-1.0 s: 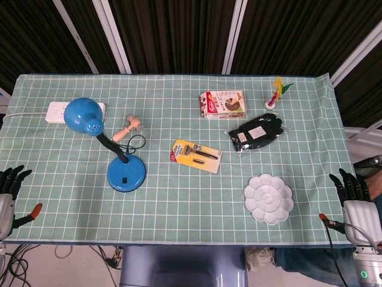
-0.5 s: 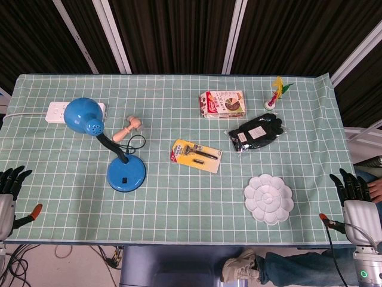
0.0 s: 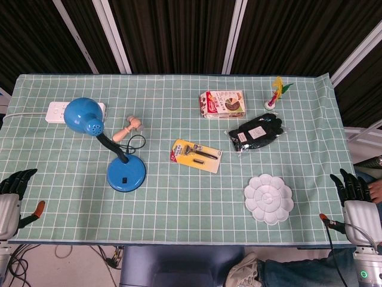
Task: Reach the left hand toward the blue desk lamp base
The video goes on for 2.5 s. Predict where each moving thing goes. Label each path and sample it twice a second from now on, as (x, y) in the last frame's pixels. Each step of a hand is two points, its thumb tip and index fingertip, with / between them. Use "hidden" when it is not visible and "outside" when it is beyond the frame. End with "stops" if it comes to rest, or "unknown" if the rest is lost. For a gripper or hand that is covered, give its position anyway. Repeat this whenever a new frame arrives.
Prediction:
left robot hand: (43, 201)/(37, 170) (71, 197)/(83, 176) (101, 196)/(113, 179) (112, 195)/(124, 180) (114, 196)/(125, 181) (102, 187)/(110, 173)

